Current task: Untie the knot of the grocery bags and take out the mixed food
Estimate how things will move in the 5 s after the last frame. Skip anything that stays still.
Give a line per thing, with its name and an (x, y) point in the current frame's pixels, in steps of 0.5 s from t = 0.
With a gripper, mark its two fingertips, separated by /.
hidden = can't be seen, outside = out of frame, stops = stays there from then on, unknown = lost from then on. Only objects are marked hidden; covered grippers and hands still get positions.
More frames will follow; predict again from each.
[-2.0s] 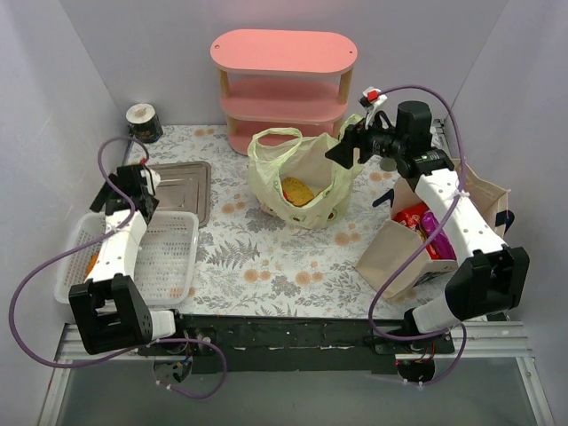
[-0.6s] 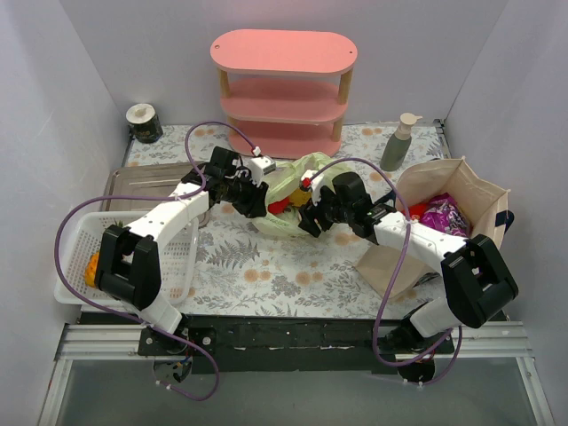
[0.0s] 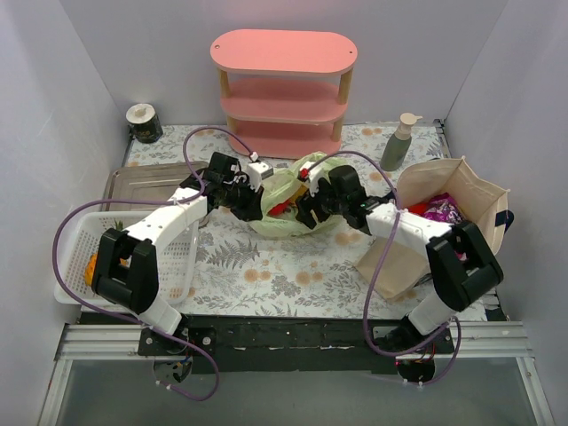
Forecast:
green plastic bag: (299, 195) (303, 183) (303, 181) (303, 183) (307, 189) stops
red apple: (281, 208) (280, 192) (291, 191) (304, 192) (309, 178) (303, 164) (292, 157) (281, 158) (202, 188) hidden hidden
bread slice: (300, 195) hidden hidden (297, 186) (311, 196) stops
small orange-topped pastry: hidden (310, 201) (316, 202) (323, 204) (327, 211) stops
robot's left gripper: (261, 217)/(262, 217) (262, 191)/(263, 191) (261, 190)/(262, 191) (265, 182)/(270, 185) (261, 159)/(280, 173) (274, 161)/(284, 165) (285, 159)/(290, 162) (282, 158)/(287, 159) (177, 159)/(200, 171) (134, 254)/(153, 269) (126, 261)/(150, 269)
robot's right gripper: (297, 217)/(310, 202) (274, 204)/(292, 190) (266, 198)/(278, 187) (302, 204)/(313, 188) (306, 190)/(316, 168) (298, 179)/(305, 154) (284, 169)/(290, 144) (279, 175)/(288, 143) (301, 186)/(318, 158) (297, 196)/(313, 171) (296, 197)/(312, 172)

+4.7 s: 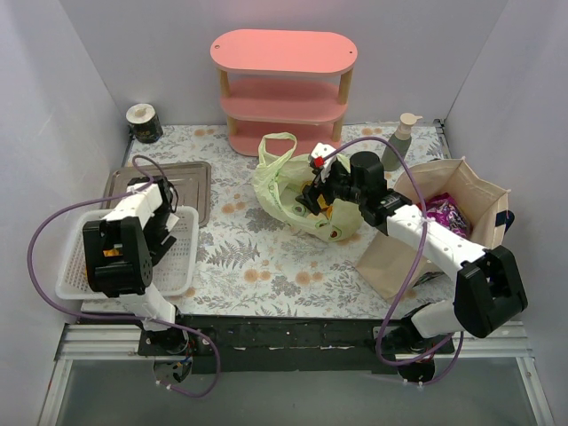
green plastic bag: (308, 191) (308, 191) (308, 191) (307, 208) (308, 214) (311, 211) stops
red fruit tart: (317, 218) (317, 218) (317, 218) hidden (312, 230) hidden hidden (316, 229) (312, 216) (306, 189) (299, 177)
white plastic basket: (130, 253) (134, 245) stops
robot's left gripper: (122, 261)/(143, 272) (124, 254)/(156, 264) (130, 186)/(163, 195) (230, 159)/(250, 166) (260, 193)/(277, 201) (259, 196)/(276, 204) (259, 195)/(276, 203) (259, 195)/(276, 203) (259, 194)/(276, 202) (261, 168)/(276, 185) (278, 152)/(283, 185)
robot's right gripper: (296, 197)/(312, 172) (296, 198)/(312, 173) (297, 200)/(312, 176) (307, 227)/(315, 208) (314, 243)/(320, 222) (305, 228)/(315, 208) (308, 234)/(319, 214) (314, 228)/(317, 223) (312, 211)/(312, 211) (306, 189)/(306, 189) (296, 178)/(296, 178)

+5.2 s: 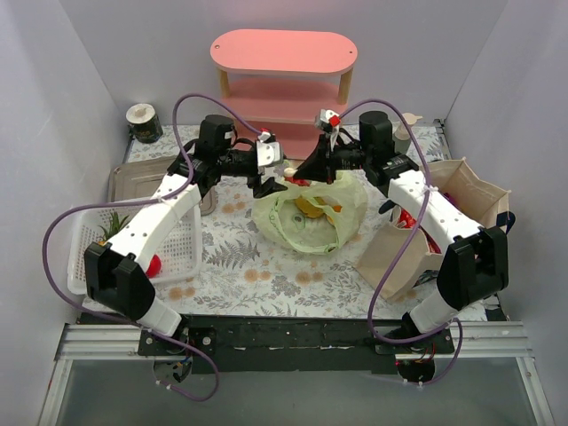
red fruit tart: (296, 177) (293, 175) (257, 163) (201, 139) (212, 145) (198, 166) (197, 170) (191, 171) (185, 170) stops
robot's left gripper: (286, 158)/(288, 187) (294, 175)/(294, 177) (248, 170)/(250, 172) (184, 135)/(187, 135) (211, 155)/(213, 153) (199, 174)/(200, 173) (198, 177)/(199, 175) (191, 184)/(194, 177) (188, 186)/(194, 175) (186, 163)/(193, 153) (196, 151)/(204, 142)
robot's right gripper: (294, 173)/(294, 173) (292, 176)/(295, 164) (306, 186)/(318, 165) (306, 186)/(318, 164) (307, 194)/(319, 173) (304, 193)/(315, 172) (303, 205)/(313, 182) (302, 199)/(312, 175) (302, 202)/(312, 178) (297, 216)/(298, 194) (296, 221)/(297, 211)

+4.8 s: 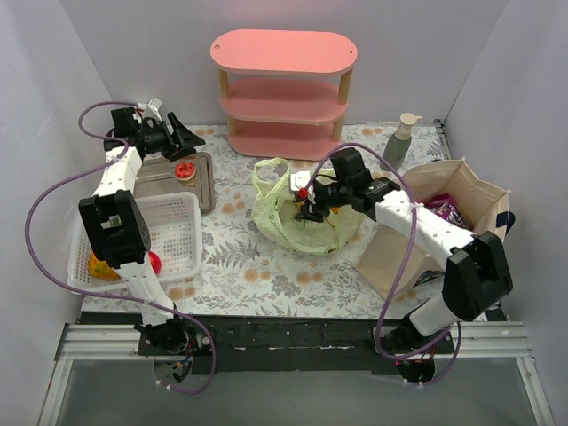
green plastic bag: (310, 209) (311, 208) (313, 201) (316, 201) (319, 214) (316, 230) (314, 216) (314, 213) (317, 225) stops
bread slice: (310, 206) (310, 205) hidden hidden (318, 203) (327, 224) (331, 197) (315, 164) (308, 167) (277, 163) (217, 146)
robot's left gripper: (195, 150)/(204, 142) (197, 148)/(205, 140) (198, 151)/(207, 143) (200, 155)/(208, 146) (207, 154)/(216, 148) (230, 156)/(240, 154) (235, 140)/(246, 138) (281, 119)/(288, 144) (295, 149)/(295, 176) (304, 165)/(304, 168) (248, 144)/(250, 145)
robot's right gripper: (294, 217)/(293, 202) (304, 216)/(307, 206) (305, 216)/(311, 202) (310, 204)/(310, 204) (314, 206)/(314, 206) (329, 232)/(329, 232) (341, 199)/(341, 199) (315, 169)/(315, 169) (311, 165)/(311, 165) (310, 171)/(310, 169) (311, 183)/(324, 164)

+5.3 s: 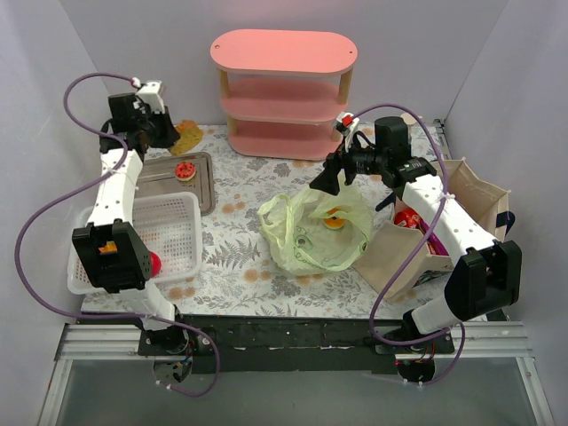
green plastic bag: (316, 225) (316, 225) (316, 225) (316, 225) (316, 225) (316, 225) (316, 225) (316, 225) (314, 219) (311, 209) (311, 206)
bread slice: (185, 138) (169, 166) (164, 172) (165, 161) (165, 169) (164, 175) stops
robot's left gripper: (178, 135)/(179, 135) (149, 171)/(151, 170) (155, 174)/(156, 172) (157, 161)/(158, 159) (158, 171)/(159, 168) (152, 184)/(164, 168) (143, 168)/(168, 154) (154, 130)/(183, 123) (151, 147)/(180, 137) (157, 151)/(184, 140) (165, 155)/(191, 144)
robot's right gripper: (310, 183)/(323, 165) (309, 184)/(322, 166) (311, 189)/(323, 170) (310, 192)/(321, 172) (299, 185)/(310, 162) (302, 190)/(311, 166) (314, 208)/(319, 177) (323, 235)/(319, 213) (328, 239)/(327, 234) (331, 231)/(334, 218) (333, 223)/(333, 223)

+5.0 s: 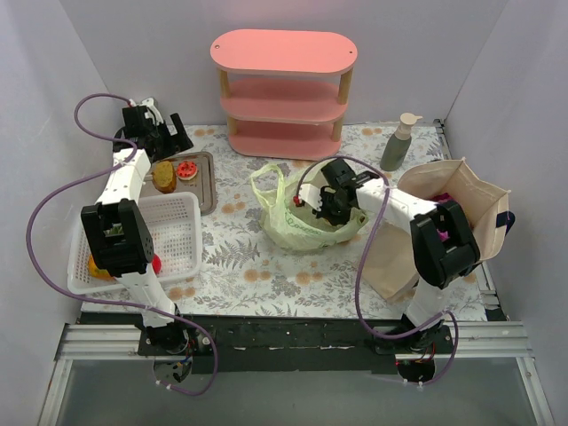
green plastic bag: (311, 206) (317, 214) (317, 219) stops
small orange-topped pastry: hidden (321, 198) (313, 182) (308, 178) (306, 179) (305, 176) (224, 106) (172, 135) (141, 166) (146, 178) (143, 184)
robot's left gripper: (166, 154)/(192, 144) (192, 142)/(214, 136) (240, 134)/(252, 159) (292, 166)/(290, 192) (301, 169)/(298, 187) (302, 176)/(302, 179) (220, 108)/(222, 109) (145, 135)/(146, 134) (135, 170)/(136, 169) (142, 179)/(143, 178) (134, 181)/(136, 180)
robot's right gripper: (333, 222)/(333, 222) (322, 214)/(322, 214) (317, 181)/(317, 181) (308, 187)/(308, 187) (307, 187)/(307, 187) (309, 199)/(306, 179) (345, 153)/(353, 140) (341, 149)/(347, 135) (339, 163)/(346, 150) (339, 169)/(347, 156) (339, 172)/(346, 159)

